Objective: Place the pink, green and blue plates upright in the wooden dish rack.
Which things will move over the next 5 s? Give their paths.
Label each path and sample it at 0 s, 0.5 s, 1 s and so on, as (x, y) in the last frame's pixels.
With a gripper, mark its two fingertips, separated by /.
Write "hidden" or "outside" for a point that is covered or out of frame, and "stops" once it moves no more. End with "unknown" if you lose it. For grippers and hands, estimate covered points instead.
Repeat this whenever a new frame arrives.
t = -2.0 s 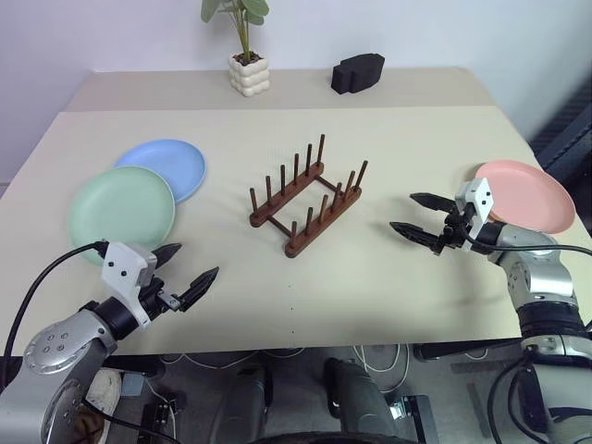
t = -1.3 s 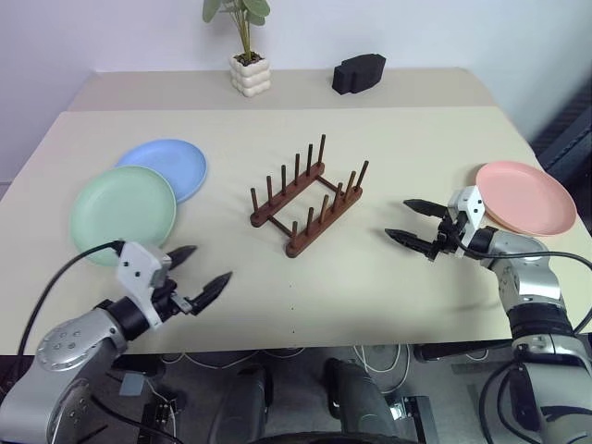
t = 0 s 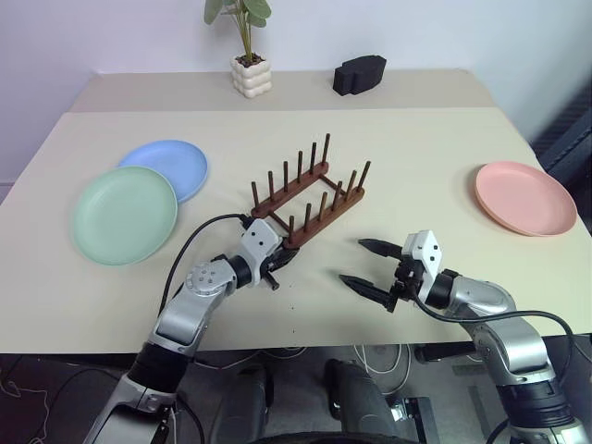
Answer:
wooden dish rack: (310, 195) (340, 205) (344, 208) (344, 207) (341, 201) (339, 195) stops
pink plate: (525, 199) (529, 201) (531, 202) (530, 202) (527, 201) (524, 200) (523, 199) (523, 197) (524, 198) (499, 175) (456, 137)
left gripper: (283, 237)/(300, 248) (299, 235)/(307, 250) (295, 234)/(300, 251) (282, 243)/(285, 252) (287, 235)/(291, 242) (292, 228)/(297, 232) (300, 228)/(305, 231) (325, 248)/(328, 251) (329, 251)/(331, 255) (327, 249)/(329, 252) (326, 246)/(328, 249)
right gripper: (358, 241)/(339, 276) (360, 247)/(341, 280) (368, 254)/(348, 281) (376, 256)/(373, 264) (376, 244)/(373, 250) (376, 231)/(373, 235) (391, 221)/(385, 226) (462, 209)/(445, 220) (482, 203)/(472, 213) (469, 181)/(465, 185) (445, 141)/(441, 144)

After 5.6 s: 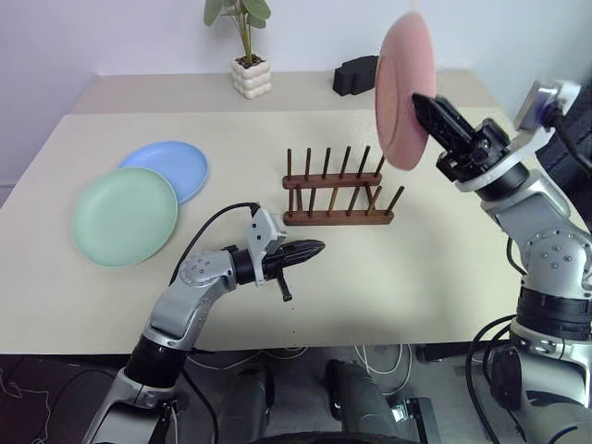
pink plate: (405, 91) (393, 127) (396, 146) (394, 159) stops
green plate: (125, 216) (125, 216) (125, 216) (125, 216) (125, 216) (125, 216) (122, 216) (124, 223) (163, 187) (208, 142) (249, 107)
blue plate: (161, 174) (161, 174) (161, 174) (161, 174) (161, 174) (161, 174) (159, 173) (145, 164) (152, 171) stops
left gripper: (324, 242)/(326, 245) (324, 243)/(326, 246) (324, 243)/(326, 246) (311, 232)/(314, 237) (278, 205)/(284, 216) (109, 169)/(100, 192) (91, 232)/(82, 252) (80, 243)/(78, 251) (111, 193)/(109, 200) (149, 134)/(146, 139) (183, 88)/(179, 92)
right gripper: (416, 93)/(413, 94) (406, 121)/(401, 123) (418, 117)/(413, 118) (403, 112)/(395, 128) (341, 128)/(326, 184) (302, 181)/(288, 226) (299, 191)/(286, 232) (298, 192)/(285, 234) (286, 178)/(275, 220) (272, 161)/(263, 203) (257, 156)/(253, 190)

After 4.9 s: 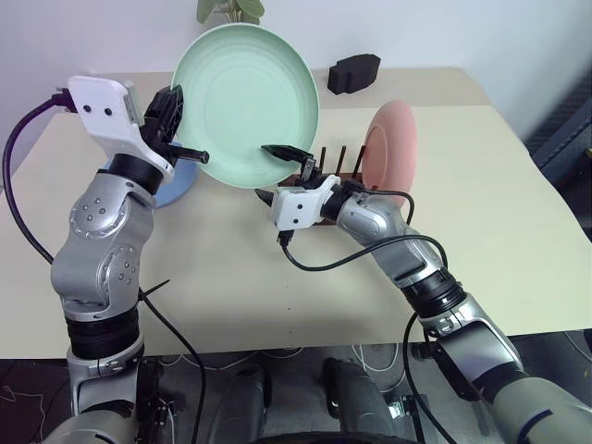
green plate: (245, 105) (255, 90) (263, 68) (283, 45) (305, 76) (328, 106) (345, 132) (347, 154) stops
left gripper: (179, 86)/(176, 91) (148, 84)/(129, 93) (105, 80)/(66, 95) (129, 131)/(87, 144) (175, 162)/(162, 178) (221, 193)/(236, 212) (249, 212)/(281, 232) (249, 210)/(281, 231) (249, 206)/(281, 226) (197, 195)/(215, 214) (116, 181)/(107, 200)
right gripper: (261, 147)/(254, 190) (256, 144)/(252, 169) (254, 129)/(250, 143) (275, 102)/(263, 108) (301, 110)/(291, 114) (328, 119)/(319, 120) (348, 124)/(333, 123) (360, 122)/(328, 121) (374, 83)/(343, 80) (336, 89)/(309, 110) (268, 117)/(248, 179)

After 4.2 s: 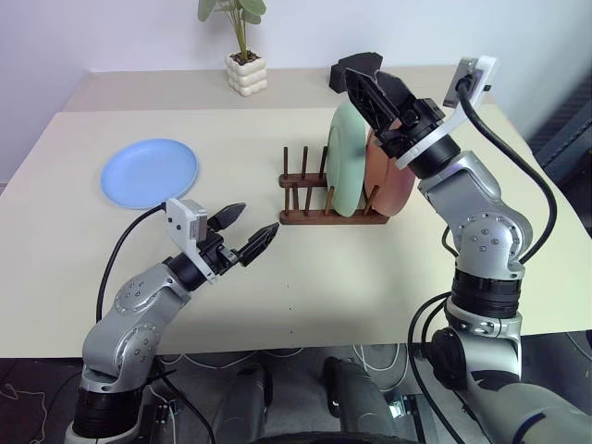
blue plate: (151, 174) (152, 173) (152, 172) (157, 146) (201, 91) (242, 79) (252, 78) (252, 78) (251, 74) (270, 29) (279, 68)
left gripper: (246, 203)/(279, 223) (165, 190)/(172, 208) (122, 184)/(116, 198) (126, 159)/(123, 165) (148, 87)/(143, 91) (182, 60)/(177, 65) (189, 56)/(184, 61) (182, 24)/(145, 37) (97, 34)/(42, 54) (169, 155)/(124, 153) (233, 218)/(195, 203)
right gripper: (376, 71)/(346, 68) (309, 100)/(285, 137) (265, 123)/(246, 184) (263, 135)/(249, 194) (267, 138)/(255, 194) (257, 138)/(251, 187) (251, 148)/(251, 172) (250, 152)/(253, 163) (247, 148)/(250, 158) (267, 94)/(255, 102) (285, 94)/(273, 98)

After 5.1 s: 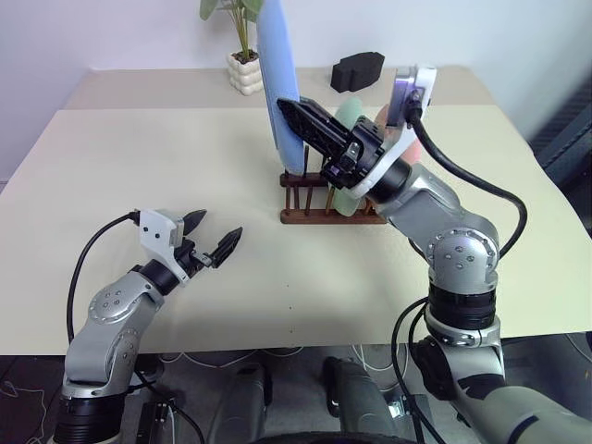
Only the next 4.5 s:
green plate: (348, 156) (349, 156) (351, 156) (363, 159) (368, 160) (368, 160) (368, 160) (367, 161) (351, 157) (351, 157)
blue plate: (280, 80) (289, 108) (297, 135) (300, 154) stops
left gripper: (242, 228)/(206, 210) (250, 231)/(215, 211) (258, 234)/(224, 213) (261, 236)/(226, 213) (262, 238)/(227, 214) (274, 242)/(242, 216) (280, 246)/(249, 220) (282, 249)/(252, 222) (282, 248)/(252, 221) (277, 239)/(245, 214)
right gripper: (289, 97)/(277, 100) (294, 110)/(284, 112) (300, 123)/(292, 124) (304, 125)/(286, 123) (322, 101)/(291, 105) (369, 140)/(360, 145) (380, 178)/(378, 184) (377, 195)/(375, 201) (357, 191)/(355, 196) (448, 123)/(444, 128)

